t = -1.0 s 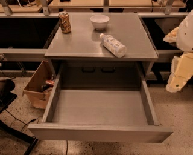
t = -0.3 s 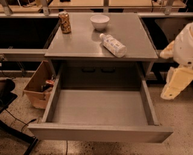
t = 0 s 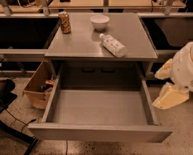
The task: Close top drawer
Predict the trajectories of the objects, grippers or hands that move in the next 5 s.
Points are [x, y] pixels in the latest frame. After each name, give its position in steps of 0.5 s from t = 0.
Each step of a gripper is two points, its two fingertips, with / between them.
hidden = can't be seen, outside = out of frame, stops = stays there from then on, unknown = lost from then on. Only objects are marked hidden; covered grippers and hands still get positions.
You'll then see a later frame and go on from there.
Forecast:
grey top drawer: [100, 101] [100, 101] [100, 101] [100, 101] [100, 101] [100, 101] [100, 97] [100, 94] [100, 87] [100, 87] [100, 85]
robot gripper: [155, 76]/[153, 104] [144, 107]/[141, 119] [128, 136]/[126, 143] [128, 142]/[126, 148] [126, 143]/[125, 148] [124, 141]/[123, 146] [124, 137]/[123, 142] [124, 130]/[122, 135] [121, 120]/[119, 125] [122, 118]/[120, 123] [124, 113]/[123, 117]

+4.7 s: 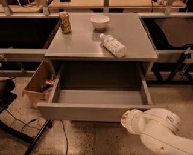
grey top drawer: [100, 87] [100, 84] [100, 81] [100, 77] [101, 73] [100, 71] [100, 69] [100, 69] [100, 68] stops
robot gripper: [123, 116]/[122, 121] [125, 111]/[123, 116] [125, 105]/[123, 109] [125, 99]/[123, 103] [125, 95]/[123, 100] [124, 88]/[123, 93] [124, 84]/[122, 89] [125, 84]/[123, 89] [124, 83]/[122, 92] [125, 80]/[122, 98] [125, 78]/[122, 101]

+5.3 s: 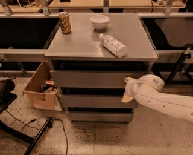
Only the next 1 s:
robot gripper: [125, 79]/[122, 101] [130, 83]/[128, 97] [147, 92]/[146, 99]

